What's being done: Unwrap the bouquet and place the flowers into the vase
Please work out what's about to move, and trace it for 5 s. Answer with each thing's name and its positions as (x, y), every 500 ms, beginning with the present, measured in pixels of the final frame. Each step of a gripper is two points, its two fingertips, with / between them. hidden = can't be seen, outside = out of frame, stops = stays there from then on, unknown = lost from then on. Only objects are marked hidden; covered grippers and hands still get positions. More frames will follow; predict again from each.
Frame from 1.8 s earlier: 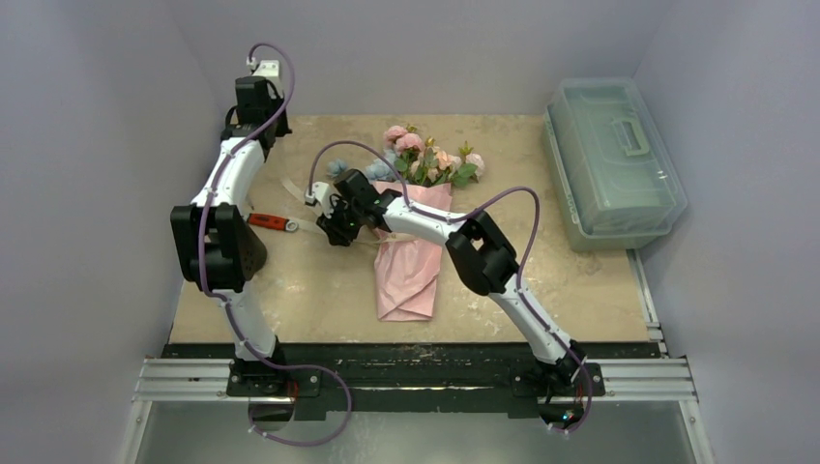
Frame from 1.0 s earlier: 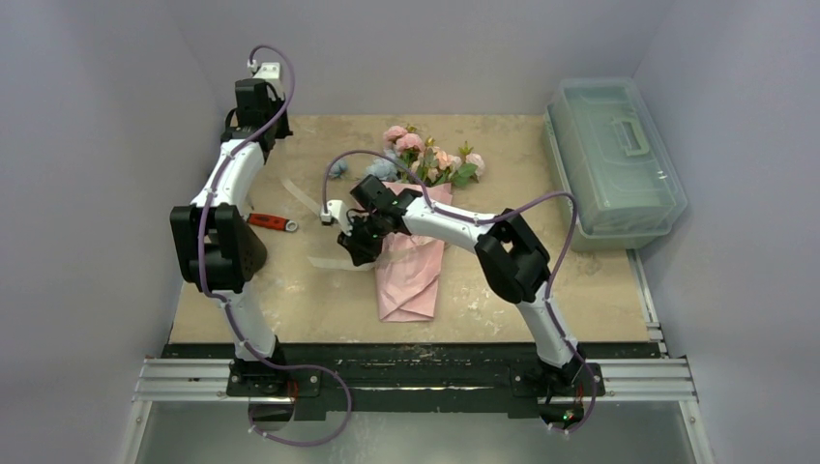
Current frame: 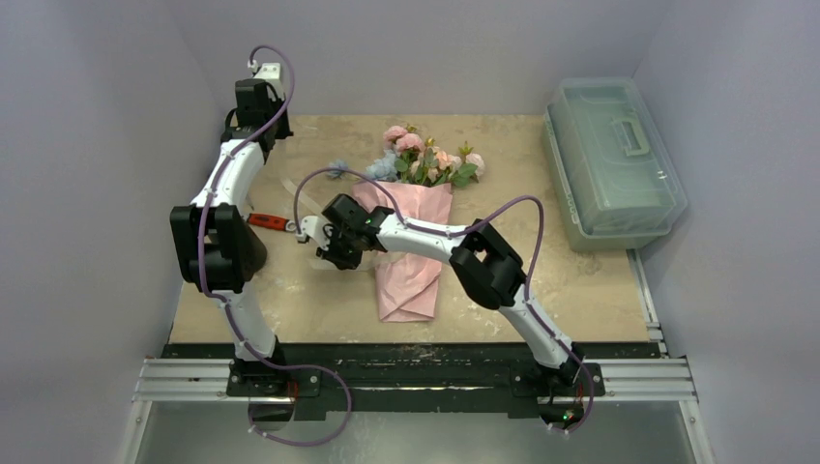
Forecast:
cream ribbon: (348, 241) (351, 236) (364, 231) (376, 225) (381, 217) (378, 206) (367, 195) (354, 185) (357, 199) (356, 198) (351, 195)
robot's left gripper: (283, 124)/(285, 124) (284, 124)/(286, 124) (289, 118)/(291, 118) (290, 91)/(292, 91) (280, 22)/(282, 22) outside outside (229, 25)/(231, 25) (242, 130)/(264, 122) (265, 104)/(292, 116) (319, 145)/(340, 169)
robot's right gripper: (340, 268)/(341, 263) (348, 247)/(348, 246) (473, 191)/(473, 191) (493, 207)/(514, 184) (423, 169)/(441, 148) (349, 172)/(364, 153) (336, 181)/(337, 180) (324, 159)/(324, 159) (305, 99)/(306, 99) (303, 98)/(303, 97) (301, 83)/(301, 83)

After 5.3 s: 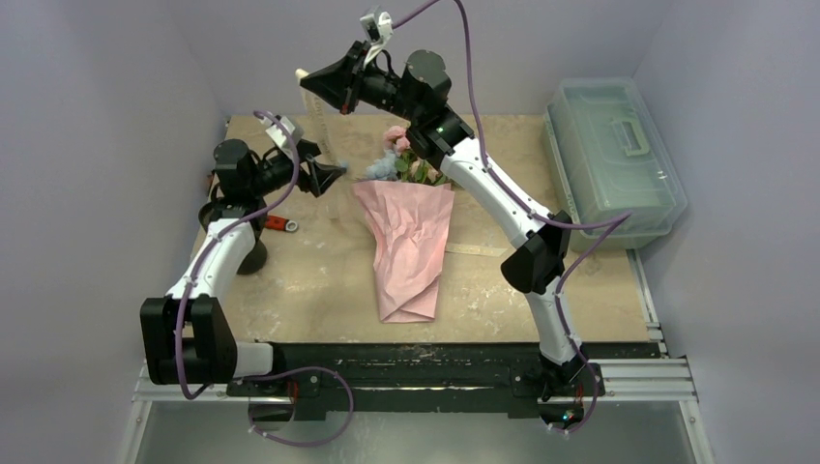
cream ribbon: (351, 195) (345, 186) (337, 158) (306, 126) (293, 134) (281, 143) (268, 152) (275, 167) stops
robot's left gripper: (326, 148)/(344, 168) (333, 151)/(334, 152) (310, 77)/(311, 78) (259, 8)/(261, 9) outside (227, 36)/(229, 36) (243, 90)/(247, 91) (232, 106)/(261, 113) (258, 102)/(291, 116) (346, 141)/(365, 168) (362, 225)/(379, 238)
robot's right gripper: (300, 82)/(300, 81) (315, 72)/(316, 71) (333, 97)/(343, 87) (338, 125)/(357, 105) (348, 122)/(367, 102) (358, 126)/(378, 108) (364, 128)/(384, 111) (368, 133)/(387, 116) (397, 152)/(417, 137) (444, 198)/(465, 189) (442, 232)/(457, 229)

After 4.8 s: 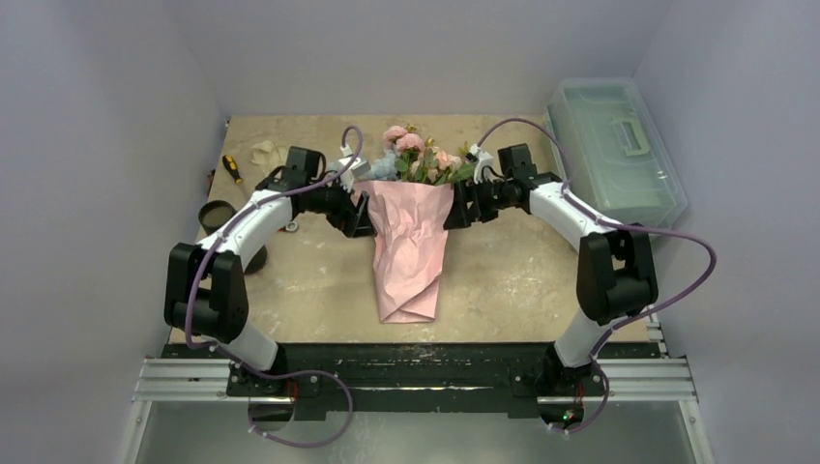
pink and purple wrapping paper: (407, 246) (409, 246) (414, 230) (419, 214) (418, 208) (411, 212) (395, 221) (383, 226) stops
pink flower stem: (406, 190) (406, 190) (410, 179) (413, 170) stops
blue flower stem: (393, 208) (395, 206) (399, 194) (404, 183) stops
peach flower stem: (437, 203) (437, 203) (439, 189) (441, 177) stops
robot's left gripper: (361, 216)/(377, 232) (372, 230)/(387, 238) (379, 223)/(392, 228) (386, 201)/(402, 204) (365, 170)/(388, 180) (317, 134)/(344, 139) (309, 119)/(337, 124) (328, 177)/(338, 179) (327, 209)/(334, 211) (332, 225)/(339, 228) (330, 227)/(337, 231)
robot's right gripper: (444, 226)/(462, 221) (442, 234)/(448, 233) (438, 211)/(439, 211) (445, 182)/(445, 182) (425, 176)/(426, 176) (375, 193)/(381, 190) (343, 225)/(353, 221) (343, 229)/(354, 223) (372, 176)/(388, 172) (386, 185)/(410, 180) (376, 198)/(394, 195)

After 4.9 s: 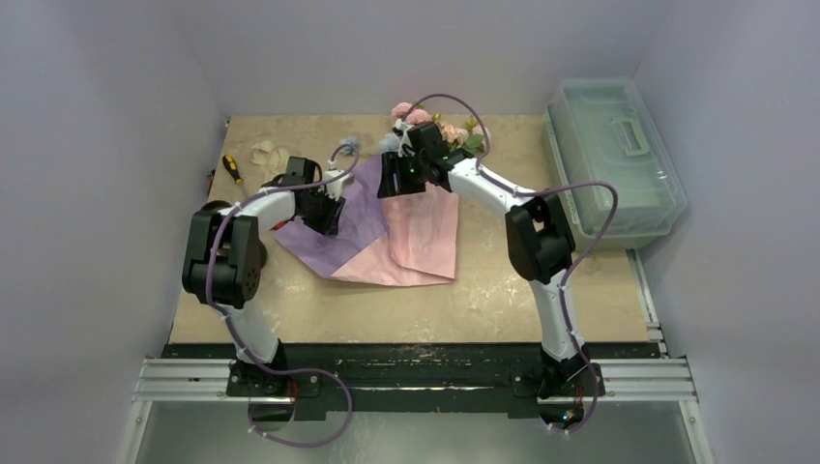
pink and purple wrapping paper: (383, 226) (385, 226) (387, 226) (396, 226) (412, 226) (413, 226) (414, 226) (415, 226) (415, 226) (415, 227) (416, 232)
robot's left gripper: (330, 228)/(337, 232) (330, 220)/(337, 225) (330, 214)/(338, 220) (330, 219)/(337, 224) (330, 215)/(338, 220) (339, 200)/(357, 213) (369, 205)/(386, 217) (384, 228)/(396, 233) (394, 230)/(401, 236) (406, 249)/(408, 261) (412, 278)/(401, 310)
robot's right gripper: (378, 196)/(396, 193) (377, 206)/(383, 205) (407, 174)/(407, 174) (481, 186)/(482, 186) (508, 205)/(528, 197) (506, 206)/(539, 190) (497, 180)/(530, 160) (481, 181)/(509, 162) (479, 182)/(506, 162) (479, 182)/(506, 162) (478, 197)/(499, 176)

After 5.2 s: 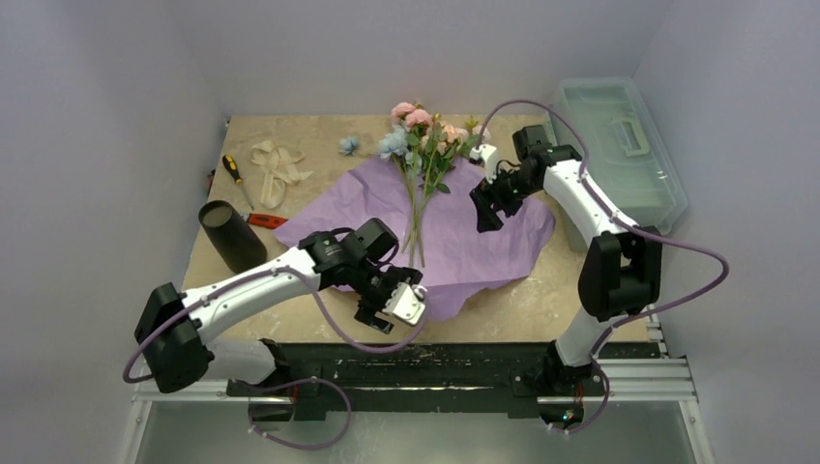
pink and purple wrapping paper: (416, 236) (417, 243) (418, 250) stops
pink flower stem: (413, 168) (413, 168) (413, 168) (413, 168) (413, 168) (413, 168) (413, 168) (413, 168) (413, 165) (413, 154) (416, 114)
robot's left gripper: (409, 296)/(391, 327) (393, 231)/(392, 260) (389, 284)/(386, 305) (377, 282)/(373, 310) (390, 172)/(415, 204) (405, 129)/(440, 143) (417, 157)/(428, 159) (411, 169)/(420, 170) (413, 173)/(418, 174) (414, 160)/(417, 161) (414, 124)/(416, 124)
robot's right gripper: (477, 230)/(492, 211) (465, 279)/(471, 252) (477, 291)/(483, 264) (492, 290)/(500, 265) (497, 211)/(522, 179) (483, 161)/(517, 144) (478, 178)/(510, 161) (479, 184)/(510, 166) (479, 184)/(510, 166) (477, 185)/(508, 168) (465, 187)/(491, 171)

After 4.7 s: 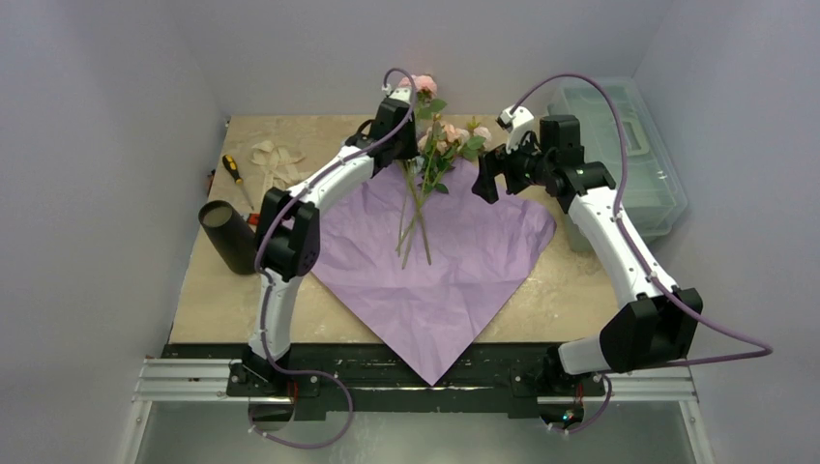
pink flower stem: (414, 145) (418, 85) (424, 62) (419, 62) (391, 82) (326, 89) (205, 71) (126, 74) (135, 89) (150, 104) (157, 125)
robot's left gripper: (414, 147)/(416, 147) (420, 95)/(422, 95) (428, 89)/(429, 89) (403, 88)/(417, 93) (391, 92)/(397, 95) (370, 101)/(371, 102) (199, 51)/(201, 50) (94, 46)/(99, 45) (147, 106)/(151, 105) (183, 141)/(186, 140) (181, 163)/(210, 158)
robot's right gripper: (474, 188)/(503, 171) (445, 162)/(466, 149) (410, 135)/(416, 131) (408, 134)/(409, 134) (394, 162)/(395, 161) (391, 178)/(398, 166) (388, 187)/(402, 164) (390, 193)/(404, 170) (394, 201)/(407, 177) (396, 204)/(410, 180) (399, 200)/(416, 178)

